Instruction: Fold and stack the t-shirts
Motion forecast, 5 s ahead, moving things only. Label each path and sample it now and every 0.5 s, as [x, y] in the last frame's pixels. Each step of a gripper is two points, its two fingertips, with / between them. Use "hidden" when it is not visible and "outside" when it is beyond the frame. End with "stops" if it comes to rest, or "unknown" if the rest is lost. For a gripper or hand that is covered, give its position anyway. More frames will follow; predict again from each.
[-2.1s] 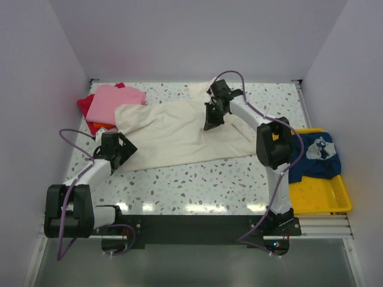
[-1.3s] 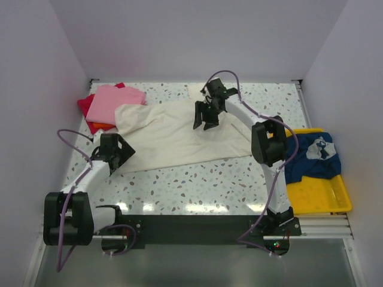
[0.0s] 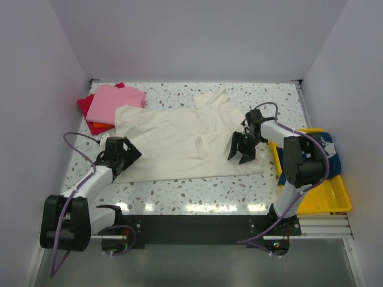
cream t-shirt: [185, 142] [186, 145] [186, 148] [186, 151] [188, 161] [191, 167] stops
robot's left gripper: [123, 167]/[138, 154] [119, 164]/[135, 151] [129, 151]/[145, 140] [129, 153]/[144, 143] [127, 167]/[142, 155] [123, 166]/[139, 154] [126, 152]/[142, 141] [127, 156]/[143, 146] [125, 155]/[141, 145] [122, 139]/[139, 129] [119, 145]/[136, 134]
robot's right gripper: [229, 159]/[240, 163] [231, 146]/[242, 149] [221, 140]/[231, 144] [223, 147]/[233, 151] [225, 157]/[236, 160] [230, 157]/[241, 159] [225, 140]/[235, 143] [224, 147]/[235, 149] [225, 146]/[236, 149] [226, 106]/[236, 108] [227, 111]/[234, 112]

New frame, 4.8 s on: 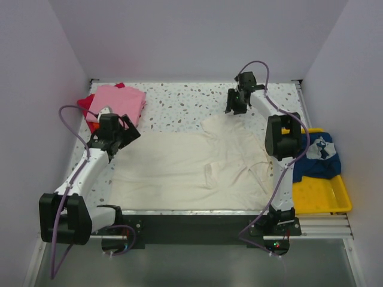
cream t-shirt: [192, 168] [192, 168] [192, 168] [192, 168] [192, 168] [192, 168] [192, 168] [192, 168] [193, 164] [193, 154] [193, 157]
robot's left gripper: [121, 144]/[137, 133] [117, 150]/[135, 139] [114, 152]/[131, 140] [113, 148]/[126, 141] [117, 138]/[126, 134] [121, 132]/[127, 129] [121, 132]/[126, 130] [124, 131]/[124, 131] [125, 120]/[125, 120] [127, 114]/[127, 114] [125, 123]/[125, 123]
robot's right gripper: [226, 112]/[234, 113] [228, 110]/[235, 111] [230, 110]/[233, 110] [231, 112]/[231, 112] [230, 114]/[230, 114] [230, 114]/[230, 114] [230, 116]/[230, 116] [230, 117]/[230, 117] [232, 98]/[232, 99] [233, 90]/[233, 90] [241, 105]/[241, 105]

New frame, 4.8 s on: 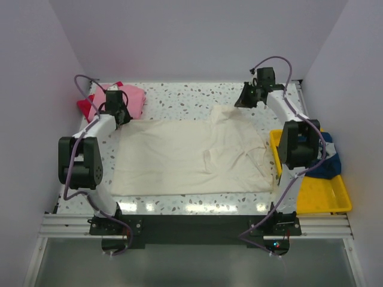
cream t-shirt: [193, 155] [193, 161] [192, 166] stops
robot's left gripper: [126, 119]/[126, 119] [122, 132]/[122, 132] [114, 145]/[114, 145] [109, 147]/[109, 147] [99, 164]/[115, 152] [123, 153]/[138, 143] [128, 160]/[142, 151] [128, 158]/[142, 149] [128, 155]/[142, 146] stops
robot's right gripper: [236, 105]/[236, 105] [244, 121]/[244, 121] [250, 144]/[250, 144] [254, 154]/[254, 154] [253, 165]/[262, 167] [228, 152]/[236, 153] [220, 151]/[227, 151] [224, 150]/[224, 150] [226, 156]/[226, 156] [226, 165]/[227, 165] [219, 152]/[227, 152]

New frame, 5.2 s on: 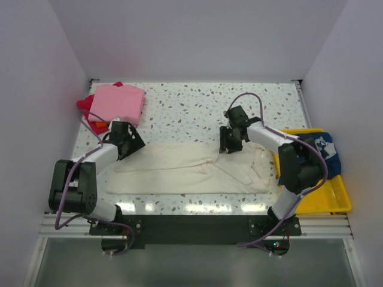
cream t-shirt: [191, 169] [191, 169] [191, 169] [191, 169] [191, 170] [190, 170] [189, 169] [187, 160] [186, 153] stops
robot's left gripper: [128, 154]/[143, 145] [128, 155]/[142, 146] [128, 156]/[142, 147] [127, 157]/[142, 148] [127, 157]/[141, 149] [125, 158]/[140, 150] [123, 160]/[138, 152] [123, 160]/[138, 152] [124, 170]/[140, 161] [140, 159]/[157, 156] [148, 165]/[165, 164]
robot's right gripper: [220, 152]/[228, 152] [223, 152]/[224, 152] [223, 153]/[223, 153] [219, 165]/[219, 165] [212, 178]/[213, 178] [207, 168]/[215, 167] [229, 155]/[236, 157] [230, 134]/[238, 135] [223, 112]/[230, 114] [222, 110]/[231, 112] [217, 132]/[226, 134]

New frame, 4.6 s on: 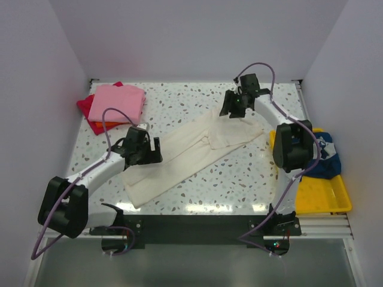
cream t-shirt: [186, 152] [187, 151] [189, 148] [191, 146] [192, 146] [192, 146] [197, 144] [201, 142] stops
robot's left gripper: [144, 160]/[161, 159] [148, 165]/[166, 164] [156, 167]/[173, 166] [172, 173]/[187, 173] [171, 175]/[186, 176] [172, 180]/[187, 181] [183, 183]/[196, 184] [195, 184]/[207, 185] [198, 173]/[211, 177] [174, 167]/[191, 171] [163, 183]/[179, 185]
robot's right gripper: [220, 115]/[229, 117] [218, 132]/[226, 134] [216, 124]/[225, 127] [211, 110]/[219, 113] [209, 108]/[217, 111] [211, 115]/[220, 118] [211, 116]/[219, 119] [209, 110]/[217, 112] [208, 109]/[216, 111] [221, 117]/[231, 118] [227, 187]/[238, 187]

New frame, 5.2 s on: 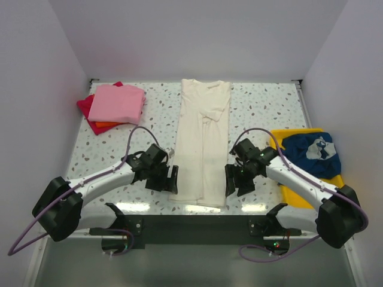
cream t-shirt: [202, 143] [202, 143] [202, 143] [202, 143] [202, 143] [202, 142] [202, 140] [203, 133] [203, 126] [203, 121] [203, 120]
robot's left gripper: [161, 190]/[177, 192] [163, 194]/[178, 196] [164, 196]/[178, 197] [167, 201]/[176, 201] [168, 200]/[175, 200] [171, 200]/[172, 200] [173, 190]/[173, 190] [174, 172]/[174, 172] [177, 153]/[177, 153] [178, 131]/[179, 131] [180, 122]/[180, 122]
robot's right gripper: [226, 195]/[237, 195] [220, 205]/[229, 204] [222, 205]/[225, 205] [223, 206]/[223, 206] [223, 206]/[223, 206] [223, 206]/[223, 206] [220, 195]/[220, 195] [221, 177]/[221, 177] [219, 148]/[219, 148] [223, 131]/[223, 131] [225, 126]/[226, 126]

